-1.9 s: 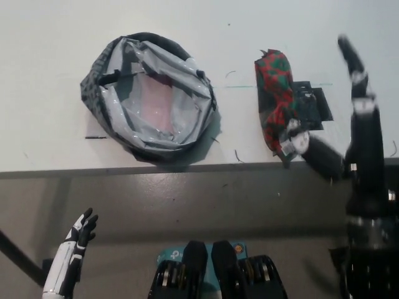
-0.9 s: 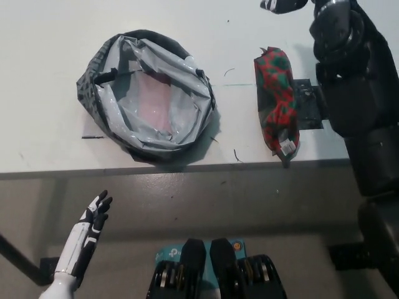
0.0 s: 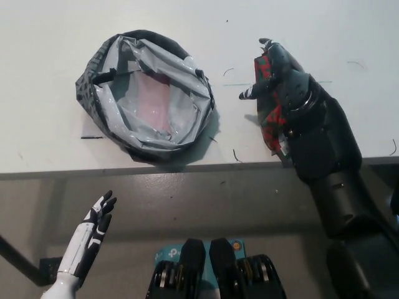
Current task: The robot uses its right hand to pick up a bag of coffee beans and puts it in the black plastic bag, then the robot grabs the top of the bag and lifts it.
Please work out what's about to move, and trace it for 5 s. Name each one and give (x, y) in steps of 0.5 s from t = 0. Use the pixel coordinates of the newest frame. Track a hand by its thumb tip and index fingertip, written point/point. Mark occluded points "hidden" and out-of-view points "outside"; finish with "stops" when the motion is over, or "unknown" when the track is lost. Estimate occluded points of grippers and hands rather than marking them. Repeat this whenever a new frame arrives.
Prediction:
red and green coffee bag: (275, 105) (286, 101) (286, 101) (281, 102) (286, 99) (294, 96) (302, 89) (287, 64) (257, 29) (223, 25) (177, 63)
left robot hand: (109, 214)/(111, 191) (110, 214)/(111, 191) (110, 211)/(112, 188) (110, 209)/(112, 186) (111, 205)/(112, 182) (111, 205)/(113, 182) (112, 206)/(113, 183) (112, 207)/(114, 184) (113, 207)/(114, 184) stops
right robot hand: (240, 97)/(259, 40) (267, 104)/(279, 47) (282, 98)/(300, 41) (268, 104)/(295, 73) (278, 97)/(303, 77) (292, 91)/(316, 82) (307, 83)/(327, 85) (296, 55)/(311, 65) (270, 16)/(281, 33) (232, 6)/(248, 15) (189, 26)/(197, 13)

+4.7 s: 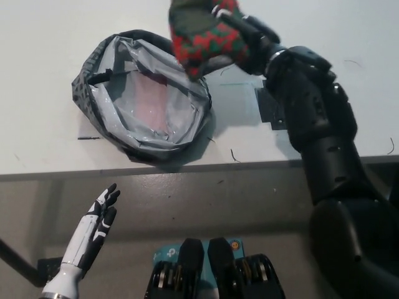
red and green coffee bag: (208, 30) (157, 85) (148, 96) (149, 95) (150, 95) (151, 95) (154, 98) (160, 97) (163, 82) (166, 77) (169, 67)
black plastic bag: (145, 97) (143, 99) (142, 100) (143, 100) (144, 101) (147, 102) (155, 103) (165, 98) (173, 76) (181, 65) (187, 56)
left robot hand: (114, 207)/(115, 184) (117, 206)/(118, 182) (120, 203)/(121, 179) (121, 202)/(123, 178) (124, 201)/(126, 177) (126, 200)/(128, 175) (128, 198)/(130, 172) (129, 192)/(131, 168) (131, 194)/(132, 168) (132, 194)/(132, 166) (135, 195)/(132, 166)
right robot hand: (213, 10)/(231, 12) (172, 36)/(175, 13) (160, 38)/(158, 5) (173, 72)/(173, 32) (189, 116)/(191, 72) (195, 106)/(195, 78) (194, 76)/(197, 56) (198, 50)/(202, 34) (194, 9)/(206, 0) (185, 3)/(199, 0) (181, 1)/(194, 0)

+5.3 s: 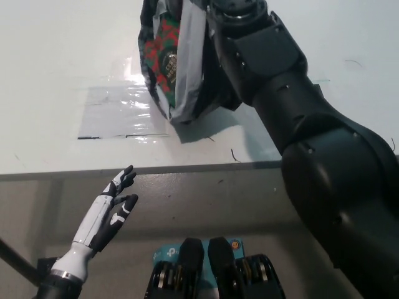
red and green coffee bag: (170, 61) (148, 62) (154, 39) (113, 16) (99, 39) (130, 72) (141, 92) (148, 93) stops
black plastic bag: (190, 50) (175, 50) (174, 32) (138, 16) (130, 35) (156, 63) (166, 85) (174, 89) stops
left robot hand: (137, 195)/(132, 166) (140, 196)/(133, 165) (145, 198)/(136, 165) (151, 200)/(139, 166) (156, 200)/(142, 166) (158, 198)/(145, 163) (160, 195)/(147, 162) (160, 194)/(147, 161) (159, 201)/(147, 167) (153, 207)/(146, 176) (142, 213)/(141, 188)
right robot hand: (178, 0)/(190, 0) (173, 0)/(186, 0) (155, 0)/(169, 0) (120, 0)/(136, 0) (118, 0)/(133, 0) (137, 3)/(153, 0) (163, 26)/(180, 12) (186, 46)/(207, 9) (217, 19)/(250, 0) (241, 15)/(279, 0) (265, 124)/(291, 64)

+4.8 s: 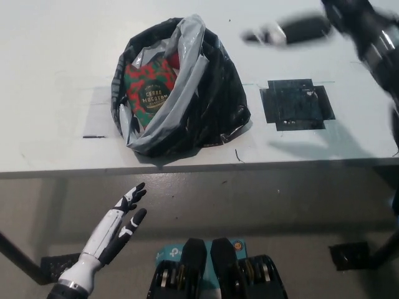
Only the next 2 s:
left robot hand: (145, 209)/(144, 183) (137, 219)/(135, 195) (130, 246)/(129, 223) (122, 276)/(121, 255) (118, 263)/(118, 239)
right robot hand: (243, 37)/(277, 0) (297, 254)/(312, 159) (282, 292)/(302, 221) (271, 296)/(293, 243) (256, 285)/(282, 218)

